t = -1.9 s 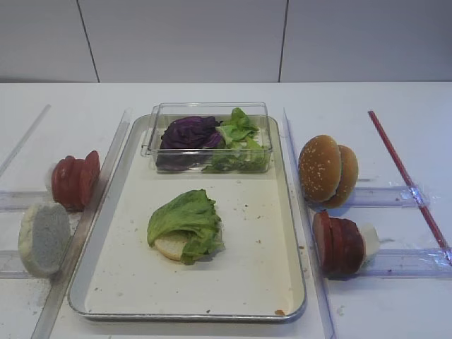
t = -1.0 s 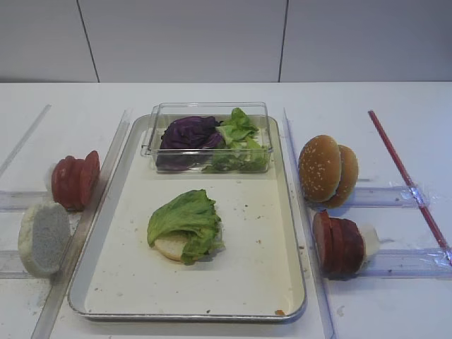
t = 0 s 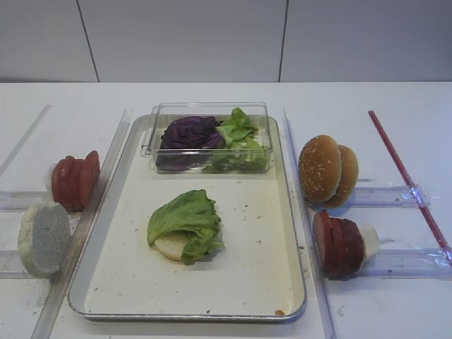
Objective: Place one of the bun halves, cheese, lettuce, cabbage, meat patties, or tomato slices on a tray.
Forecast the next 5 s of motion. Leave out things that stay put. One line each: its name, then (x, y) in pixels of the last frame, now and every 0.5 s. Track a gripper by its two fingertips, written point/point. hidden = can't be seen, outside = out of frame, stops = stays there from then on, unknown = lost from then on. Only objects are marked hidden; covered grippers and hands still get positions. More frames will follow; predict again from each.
robot's left gripper: outside outside outside outside outside outside/(10, 142) (10, 140)/(53, 143) (52, 137)/(90, 140) (78, 143)/(113, 145) (84, 149)/(118, 150) (85, 157)/(118, 158)

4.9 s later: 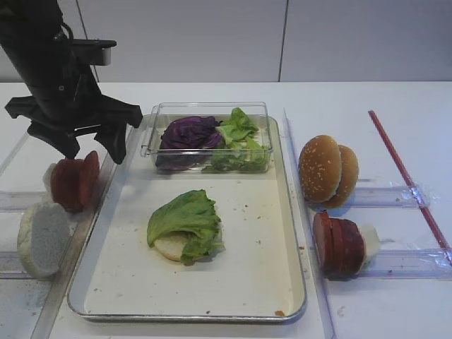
red tomato slice: (89, 178) (89, 178) (89, 178) (88, 179) (87, 179) (86, 179) (84, 166) (77, 150) (51, 150) (25, 150) (54, 151)
robot's left gripper: (84, 156)/(118, 157) (88, 162)/(120, 164) (91, 167)/(115, 168) (90, 171)/(108, 172) (92, 171)/(98, 172) (92, 172)/(96, 172) (91, 167)/(94, 167) (82, 136)/(86, 136) (69, 107)/(73, 108) (27, 130)/(31, 130) (47, 148)/(51, 148)

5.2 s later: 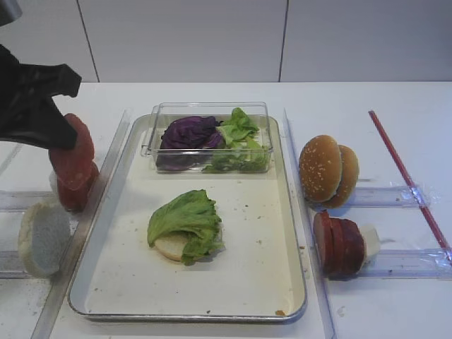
red tomato slice: (71, 151) (127, 158) (165, 173) (178, 184) (185, 191) (185, 199) (186, 201) (190, 198) (193, 200) (191, 209) (189, 215)
robot's left gripper: (66, 142)/(69, 141) (123, 145)/(126, 144) (159, 166)/(161, 164) (172, 180)/(174, 177) (181, 184)/(182, 182) (181, 194)/(183, 192) (181, 199)/(182, 197) (187, 190)/(188, 187) (191, 199)/(193, 197) (186, 207)/(188, 205) (178, 215)/(194, 198)

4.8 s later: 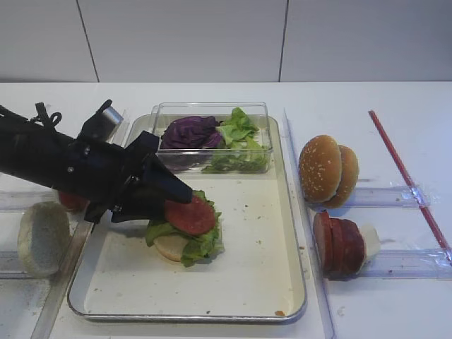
robot's left gripper: (180, 212)/(191, 200) (177, 216)/(193, 199) (165, 220)/(183, 207) (154, 201)/(174, 190) (127, 159)/(149, 152) (88, 130)/(112, 129) (40, 120)/(68, 123) (23, 131)/(53, 134) outside/(19, 179) outside outside

